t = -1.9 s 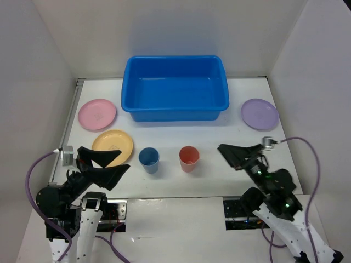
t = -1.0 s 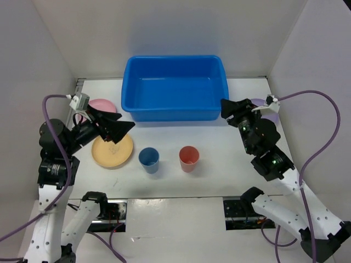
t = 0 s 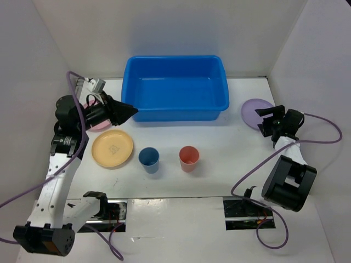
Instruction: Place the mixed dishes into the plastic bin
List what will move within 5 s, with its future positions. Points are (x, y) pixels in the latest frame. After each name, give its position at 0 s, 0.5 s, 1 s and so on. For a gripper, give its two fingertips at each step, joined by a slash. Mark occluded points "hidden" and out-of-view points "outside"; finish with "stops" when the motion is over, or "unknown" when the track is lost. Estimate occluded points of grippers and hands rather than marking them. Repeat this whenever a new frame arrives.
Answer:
purple plate: (260, 114) (260, 114) (260, 114) (260, 112) (265, 102) (234, 67) (191, 63) (171, 88) (170, 92) stops
robot's left gripper: (133, 106)/(138, 109) (136, 106)/(144, 110) (133, 104)/(141, 106) (130, 104)/(138, 107) (128, 105)/(136, 107) (128, 105)/(135, 108) (123, 104)/(131, 107) (123, 104)/(131, 107) (118, 102)/(127, 103) (96, 91)/(99, 88) (89, 117)/(97, 107)
robot's right gripper: (257, 110)/(259, 124) (253, 121)/(254, 134) (253, 121)/(252, 133) (254, 123)/(252, 129) (255, 123)/(255, 123) (252, 89)/(252, 89) (193, 79)/(193, 79) (185, 99)/(185, 99) (183, 97)/(187, 100) (172, 60)/(184, 67) (199, 38)/(215, 44)

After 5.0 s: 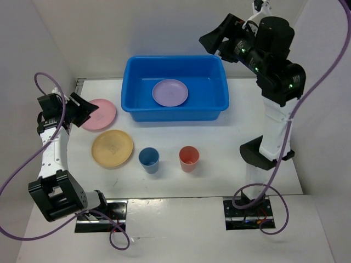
pink plate: (97, 114) (97, 114) (97, 114) (96, 107) (93, 95) (90, 83) (149, 67) (172, 81) (172, 89) stops
robot's left gripper: (90, 116)/(98, 106) (85, 130)/(91, 118) (84, 134)/(88, 123) (83, 129)/(86, 120) (87, 123)/(87, 123) (80, 102)/(80, 102) (143, 62)/(143, 62) (159, 83)/(159, 83) (154, 89)/(159, 87) (115, 61)/(123, 57) (94, 138)/(104, 131)
robot's right gripper: (199, 38)/(215, 43) (229, 53)/(245, 57) (259, 104)/(271, 102) (245, 98)/(257, 97) (245, 96)/(257, 96) (244, 98)/(255, 98) (239, 99)/(250, 100) (237, 100)/(248, 102) (237, 101)/(248, 102) (229, 107)/(241, 109) (209, 111)/(221, 109)

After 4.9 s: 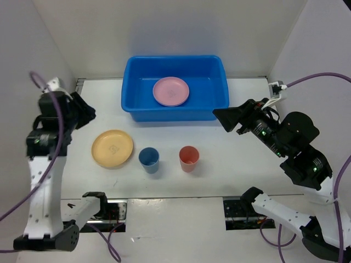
yellow plate: (112, 148) (112, 148) (112, 148) (112, 148) (114, 144) (115, 139) (109, 128) (99, 109) (113, 81) (153, 70) (167, 78)
robot's left gripper: (85, 115)/(95, 109) (90, 147)/(100, 136) (87, 144)/(99, 137) (90, 148)/(100, 144) (99, 145)/(101, 144) (96, 145)/(98, 144) (89, 132)/(89, 132) (77, 115)/(77, 115) (80, 86)/(80, 86) (135, 72)/(135, 72) (150, 82)/(150, 82)
robot's right gripper: (212, 108)/(225, 107) (207, 113)/(218, 109) (198, 109)/(209, 104) (194, 109)/(207, 104) (195, 108)/(207, 103) (195, 107)/(208, 102) (195, 107)/(208, 102) (195, 107)/(208, 102) (196, 106)/(208, 101) (196, 107)/(209, 103) (196, 116)/(211, 115)

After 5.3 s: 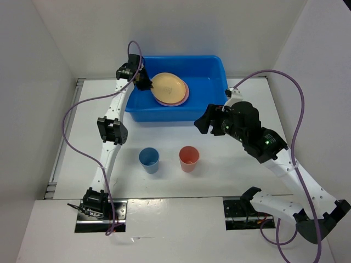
red cup: (189, 159) (189, 159) (189, 159) (189, 159) (190, 156) (193, 135) (200, 89) (204, 94) (204, 98) stops
robot's left gripper: (150, 88)/(153, 87) (149, 79)/(155, 75) (83, 8)/(97, 6) (101, 43)/(116, 40) (93, 69)/(108, 72) (102, 108)/(116, 111) (107, 121)/(120, 124) (108, 124)/(123, 126) (112, 133)/(127, 134) (122, 137)/(134, 138) (133, 143)/(143, 145)
robot's right gripper: (195, 121)/(209, 121) (194, 133)/(209, 134) (195, 147)/(207, 147) (191, 155)/(203, 155) (198, 155)/(199, 155) (198, 133)/(198, 133) (210, 92)/(211, 92) (213, 95)/(213, 95) (212, 100)/(212, 101) (208, 98)/(215, 99) (200, 74)/(218, 78)

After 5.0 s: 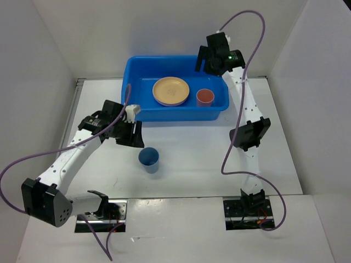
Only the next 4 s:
blue cup: (149, 160) (149, 160) (154, 151) (154, 87) (142, 90) (145, 97) stops
robot's left gripper: (133, 144)/(144, 146) (139, 151)/(147, 153) (146, 150)/(146, 150) (145, 79)/(145, 79) (135, 90)/(135, 90) (136, 98)/(138, 98) (131, 96)/(146, 97) (120, 66)/(141, 67) (101, 110)/(123, 112)
robot's right gripper: (199, 70)/(217, 74) (206, 50)/(227, 57) (245, 46)/(269, 57) (229, 89)/(252, 93) (223, 98)/(244, 101) (221, 98)/(242, 102) (219, 101)/(239, 104) (214, 117)/(233, 120) (210, 130)/(226, 133)

